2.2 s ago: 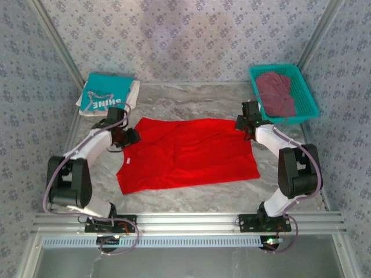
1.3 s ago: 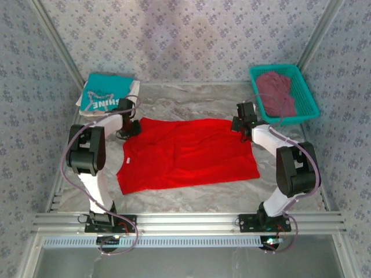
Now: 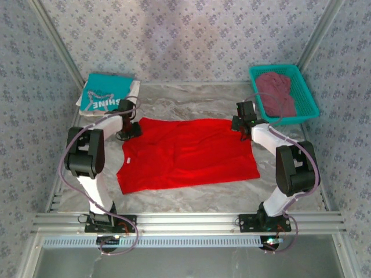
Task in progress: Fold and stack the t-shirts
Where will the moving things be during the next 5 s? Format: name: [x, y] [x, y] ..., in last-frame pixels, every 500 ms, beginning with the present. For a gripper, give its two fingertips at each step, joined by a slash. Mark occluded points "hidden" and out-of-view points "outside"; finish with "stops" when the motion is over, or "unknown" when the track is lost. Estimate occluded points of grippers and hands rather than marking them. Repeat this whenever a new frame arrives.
red t-shirt: [187, 153] [187, 153] [187, 153] [187, 156] [187, 159] [187, 161] [187, 162] [187, 162] [185, 163] stops
robot's left gripper: [133, 136]/[138, 134] [135, 135]/[136, 135] [136, 128]/[136, 128] [132, 137]/[132, 137] [128, 143]/[128, 143] [133, 177]/[137, 173] [145, 161]/[154, 160] [155, 170]/[164, 170] [156, 170]/[156, 170] [155, 170]/[155, 170] [158, 170]/[163, 170]
robot's right gripper: [240, 123]/[241, 123] [240, 122]/[241, 122] [241, 123]/[241, 123] [245, 120]/[245, 120] [248, 123]/[249, 123] [250, 137]/[256, 138] [234, 132]/[243, 133] [226, 135]/[237, 135] [229, 135]/[240, 135] stops

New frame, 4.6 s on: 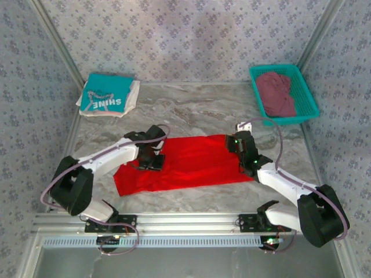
robot's left gripper: [157, 169]/[157, 169] [154, 170]/[162, 170] [136, 171]/[144, 170] [141, 177]/[142, 177] [131, 174]/[131, 174] [128, 177]/[128, 177] [122, 175]/[127, 173] [152, 171]/[155, 171] [153, 174]/[156, 175] [148, 179]/[153, 181] [146, 176]/[149, 177]

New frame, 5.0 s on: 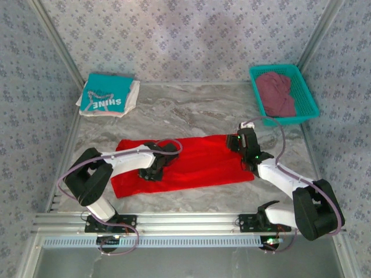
robot's left gripper: [146, 176]/[149, 177] [147, 172]/[147, 172] [149, 173]/[152, 174] [149, 174]/[156, 176] [151, 177]/[151, 177] [157, 176]/[157, 176] [148, 171]/[159, 171] [134, 157]/[141, 155] [132, 156]/[138, 153] [134, 154]/[138, 151] [134, 152]/[139, 150]
robot's right gripper: [231, 137]/[242, 138] [231, 137]/[242, 138] [231, 137]/[242, 138] [230, 137]/[242, 139] [230, 138]/[241, 139] [229, 137]/[241, 139] [229, 137]/[241, 139] [234, 133]/[243, 135] [239, 148]/[247, 151] [239, 147]/[244, 149] [243, 144]/[243, 145]

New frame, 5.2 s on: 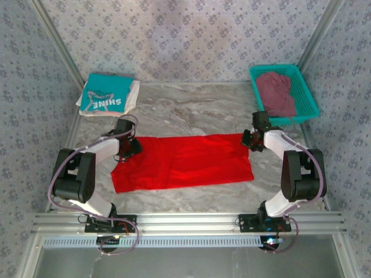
robot's right gripper: [244, 143]/[247, 144] [240, 148]/[245, 150] [239, 149]/[241, 151] [244, 147]/[245, 147] [239, 149]/[244, 152] [239, 149]/[240, 150] [245, 149]/[246, 150] [246, 150]/[246, 150] [249, 150]/[250, 150] [242, 150]/[248, 154] [242, 149]/[243, 150]

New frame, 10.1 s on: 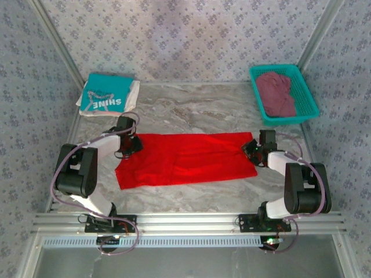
robot's right gripper: [243, 149]/[246, 152] [249, 148]/[250, 149] [243, 146]/[247, 153] [241, 144]/[245, 151] [242, 146]/[243, 149] [245, 144]/[245, 145] [248, 142]/[250, 143] [244, 144]/[248, 146] [241, 144]/[241, 144] [247, 143]/[247, 144] [252, 147]/[255, 149]

